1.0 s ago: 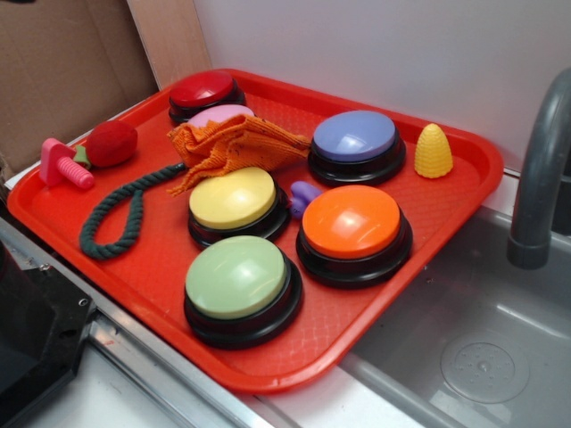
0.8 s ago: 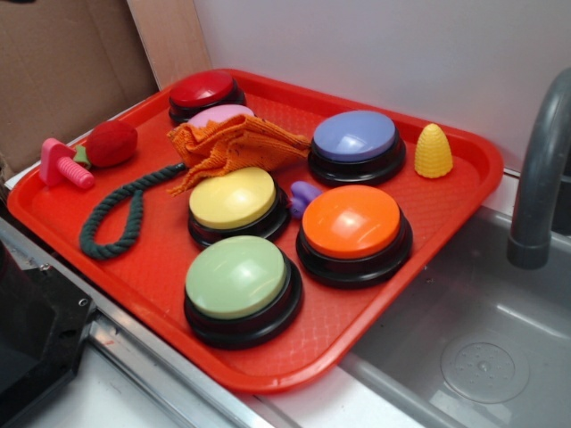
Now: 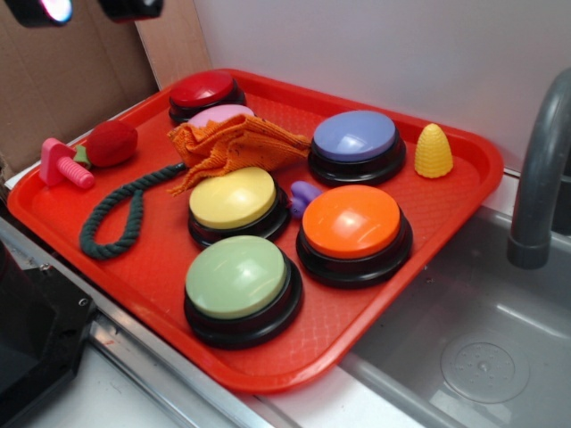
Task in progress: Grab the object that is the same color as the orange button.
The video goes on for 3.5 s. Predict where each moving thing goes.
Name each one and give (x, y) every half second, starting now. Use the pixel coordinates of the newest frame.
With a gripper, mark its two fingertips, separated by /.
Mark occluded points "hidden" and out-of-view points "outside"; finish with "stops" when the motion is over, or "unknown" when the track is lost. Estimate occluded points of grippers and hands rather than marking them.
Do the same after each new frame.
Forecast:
orange cloth: (232, 149) (232, 149) (232, 149) (233, 149) (236, 150) (232, 149) (203, 139) (160, 79)
robot's right gripper: (76, 33)/(149, 27) (150, 92)/(219, 70) (178, 131)/(241, 112) (192, 161)/(253, 143) (209, 168)/(251, 157) (216, 168)/(236, 163) (193, 121)/(212, 118) (147, 34)/(165, 36)

